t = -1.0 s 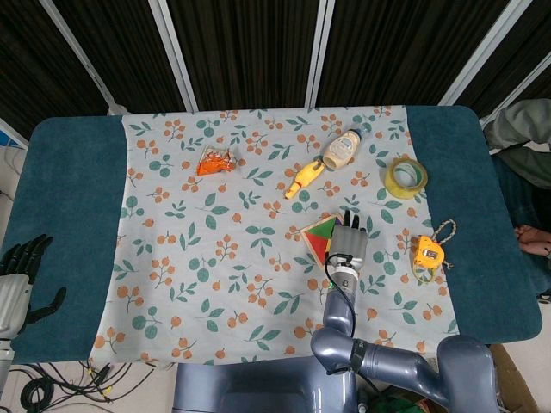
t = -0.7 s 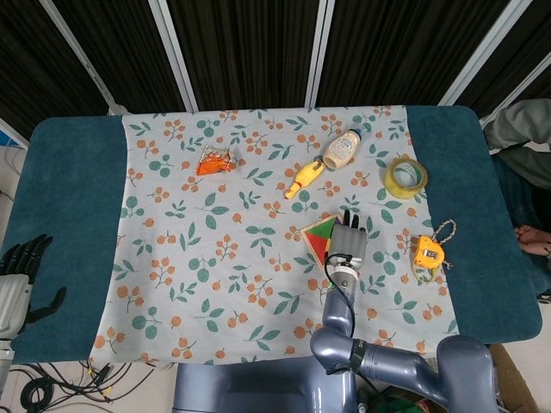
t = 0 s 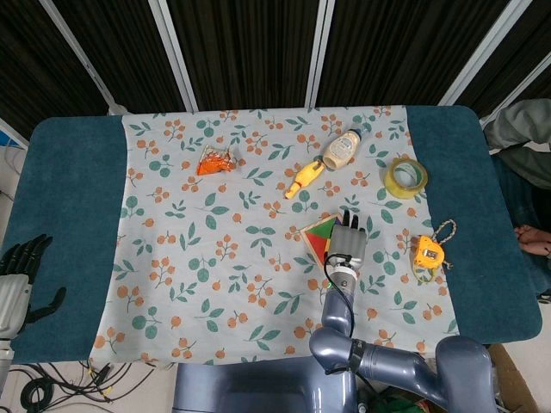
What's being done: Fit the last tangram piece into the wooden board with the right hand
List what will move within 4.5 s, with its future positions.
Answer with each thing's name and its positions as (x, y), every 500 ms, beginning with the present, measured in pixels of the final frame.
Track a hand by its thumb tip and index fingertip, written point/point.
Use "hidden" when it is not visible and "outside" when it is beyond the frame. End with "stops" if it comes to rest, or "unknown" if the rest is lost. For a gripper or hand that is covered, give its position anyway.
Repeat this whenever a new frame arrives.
right robot hand: (334, 234)/(337, 220) (334, 234)/(337, 220) (334, 234)/(337, 220) (332, 235)/(335, 219) (322, 242)/(326, 225) (324, 245)/(327, 229) (329, 246)/(332, 230) (334, 245)/(338, 221) (360, 249)/(370, 196) (405, 271)/(418, 215)

